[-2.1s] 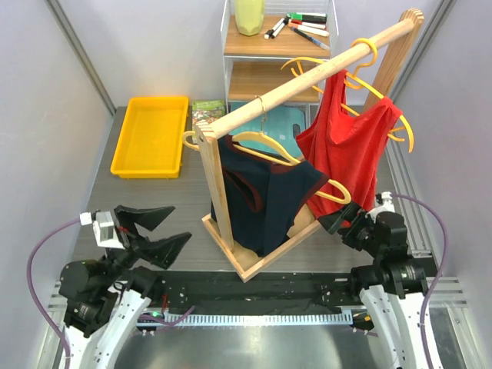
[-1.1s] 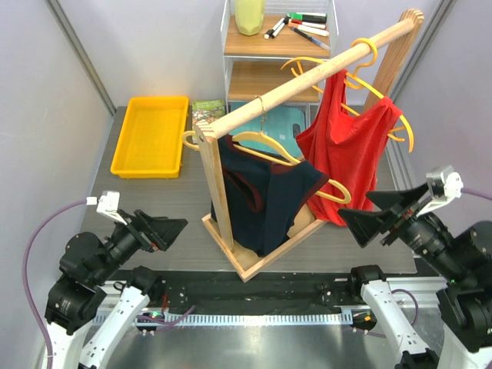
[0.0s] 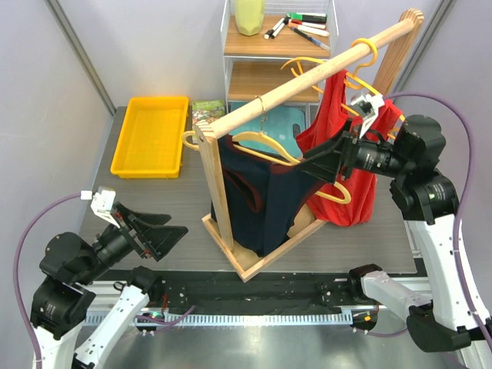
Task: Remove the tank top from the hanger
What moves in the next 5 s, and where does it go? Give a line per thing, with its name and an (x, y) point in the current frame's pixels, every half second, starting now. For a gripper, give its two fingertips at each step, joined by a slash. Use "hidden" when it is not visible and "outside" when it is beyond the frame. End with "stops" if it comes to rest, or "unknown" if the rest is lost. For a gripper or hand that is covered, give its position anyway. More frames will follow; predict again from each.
navy tank top: (264, 195) (261, 194) (260, 194) (263, 192) (269, 194) (269, 202) (259, 199) (250, 194) (246, 192) stops
pale yellow hanger with metal hook: (266, 154) (263, 151) (263, 150) (270, 148) (280, 156) (279, 166) (261, 150) (249, 138) (244, 136) (242, 139) (241, 141)
robot's left gripper: (172, 215)/(188, 225) (171, 208)/(186, 216) (171, 200)/(185, 207) (171, 192)/(184, 191) (175, 180)/(186, 178) (188, 162)/(199, 158) (199, 142)/(209, 136) (202, 138)/(211, 133) (204, 141)/(212, 137) (197, 145)/(207, 141) (201, 139)/(209, 136)
robot's right gripper: (298, 166)/(304, 155) (289, 172)/(293, 165) (289, 170)/(290, 168) (291, 168)/(292, 166) (307, 179)/(308, 176) (304, 194)/(306, 192) (277, 167)/(279, 166) (265, 157)/(266, 156) (260, 155)/(261, 154) (259, 160)/(260, 159) (259, 162)/(260, 161)

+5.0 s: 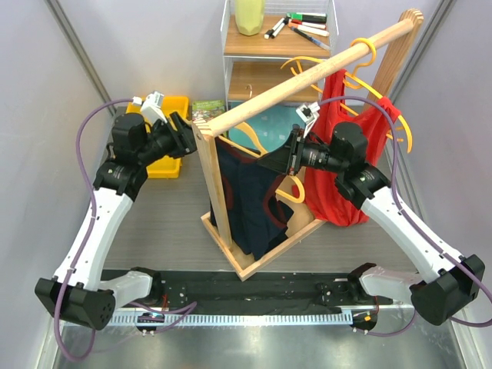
navy tank top: (246, 195) (246, 196) (245, 196) (243, 194) (244, 196) (245, 198) (247, 198) (248, 202) (246, 205) (245, 207) (245, 209)
pale yellow hanger with metal hook: (241, 141) (241, 142) (246, 149) (256, 160) (259, 161) (253, 152) (252, 142) (244, 141) (233, 146) (226, 149) (220, 153)
robot's left gripper: (201, 139)/(209, 136) (199, 146)/(209, 143) (201, 143)/(202, 143) (176, 126)/(176, 126) (181, 140)/(181, 140) (191, 147)/(191, 147) (193, 159)/(203, 155) (191, 134)/(201, 123) (197, 129)/(197, 111) (191, 115)/(191, 114) (191, 119)/(190, 118)
robot's right gripper: (259, 162)/(260, 161) (259, 163)/(261, 162) (260, 168)/(261, 167) (278, 182)/(279, 181) (283, 186)/(284, 184) (273, 170)/(274, 169) (271, 159)/(273, 158) (259, 158)/(261, 157) (250, 164)/(251, 162) (245, 170)/(246, 168) (247, 171)/(255, 164)

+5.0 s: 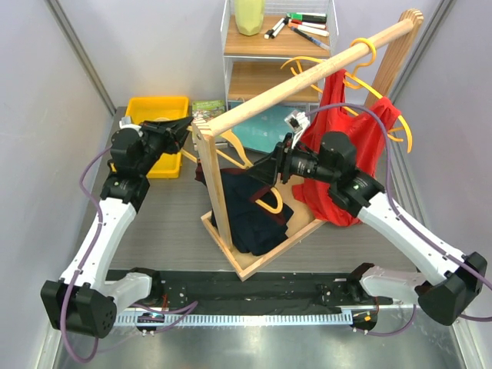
navy tank top: (245, 209) (245, 209) (245, 211) (245, 213) (245, 215) (244, 219) stops
pale yellow hanger with metal hook: (220, 153) (221, 151) (220, 154) (219, 154) (212, 146) (206, 137) (209, 138) (215, 147) (227, 157) (266, 156) (279, 143)
robot's left gripper: (191, 119)/(190, 118) (191, 117)/(190, 115) (193, 117)/(192, 116) (194, 117)/(194, 115) (180, 109)/(180, 108) (175, 100)/(174, 99) (176, 93)/(176, 92) (196, 111)/(196, 110) (194, 120)/(194, 118) (203, 138)/(203, 126) (207, 168)/(215, 159)
robot's right gripper: (247, 171)/(255, 164) (272, 189)/(283, 178) (278, 196)/(291, 187) (263, 194)/(266, 191) (282, 196)/(282, 195) (282, 206)/(283, 206) (271, 204)/(290, 202) (276, 215)/(288, 199) (259, 203)/(260, 201) (292, 210)/(293, 210) (316, 195)/(316, 195)

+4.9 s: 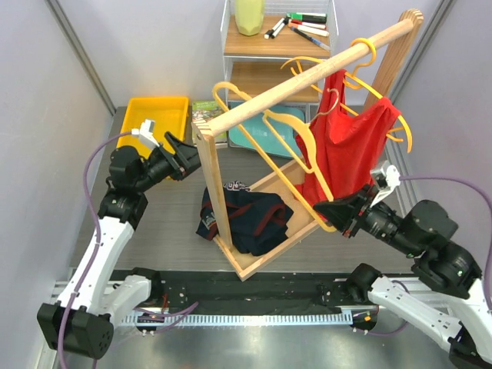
navy tank top: (243, 219) (243, 219) (243, 219) (244, 220) (244, 221) (244, 222) (247, 224) (249, 218) (212, 170) (161, 127) (157, 135)
pale yellow hanger with metal hook: (282, 146) (268, 133) (275, 141) (293, 134) (308, 130) (296, 135) stops
robot's left gripper: (204, 160)/(211, 151) (221, 195)/(235, 191) (220, 203)/(240, 203) (223, 196)/(243, 197) (232, 200)/(252, 203) (242, 211)/(261, 215) (249, 214)/(262, 217) (255, 206)/(257, 206) (217, 158)/(219, 157) (156, 114)/(157, 111) (152, 124)/(152, 122)
robot's right gripper: (314, 203)/(315, 203) (304, 186)/(304, 185) (308, 189)/(309, 189) (301, 189)/(316, 181) (323, 192)/(347, 182) (330, 196)/(354, 186) (330, 196)/(354, 187) (330, 199)/(355, 189) (333, 199)/(357, 191) (329, 201)/(354, 192) (329, 201)/(353, 193)

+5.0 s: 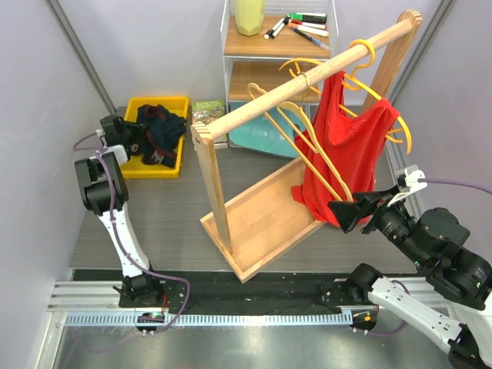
robot's left gripper: (150, 126)/(151, 124) (145, 137)/(149, 123) (139, 149)/(147, 127) (190, 177)/(201, 162) (200, 198)/(214, 188) (198, 197)/(215, 191) (199, 203)/(215, 200) (198, 204)/(215, 202) (197, 203)/(213, 202) (196, 203)/(213, 201) (193, 200)/(209, 200)
robot's right gripper: (329, 201)/(353, 193) (328, 203)/(351, 194) (327, 205)/(350, 196) (349, 198)/(375, 200) (372, 176)/(405, 185) (386, 146)/(425, 154) (358, 106)/(402, 107) (369, 106)/(410, 106) (361, 115)/(388, 114) (359, 119)/(373, 118) (355, 117)/(360, 117)

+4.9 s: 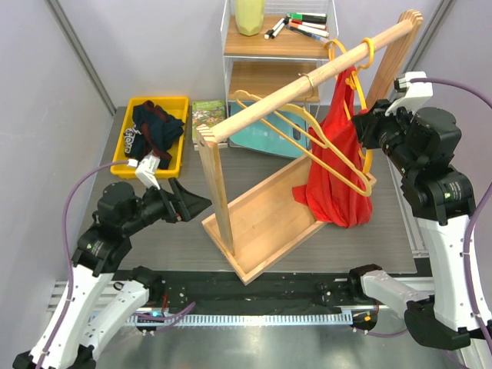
red tank top: (338, 157) (340, 155) (346, 154) (336, 203) (322, 219) (320, 217) (316, 212) (314, 210) stops
orange-yellow plastic hanger: (352, 100) (357, 99) (371, 125) (346, 193) (312, 213) (302, 209) (300, 200) (299, 200) (299, 203) (299, 207) (300, 211)
robot's left gripper: (194, 201)/(211, 200) (191, 202)/(207, 203) (191, 202)/(207, 203) (198, 197)/(214, 196) (209, 189)/(221, 187) (229, 190)/(239, 186) (236, 190)/(245, 186) (244, 189)/(255, 185) (252, 175)/(262, 171) (259, 174)/(264, 171) (249, 171)/(249, 171)
robot's right gripper: (357, 118)/(362, 117) (361, 115)/(365, 115) (375, 142)/(380, 142) (353, 206)/(357, 206) (309, 221)/(311, 222) (296, 221)/(297, 221) (302, 210)/(303, 210) (300, 211)/(301, 211) (300, 216)/(301, 216) (301, 221)/(302, 220) (305, 232)/(306, 232)

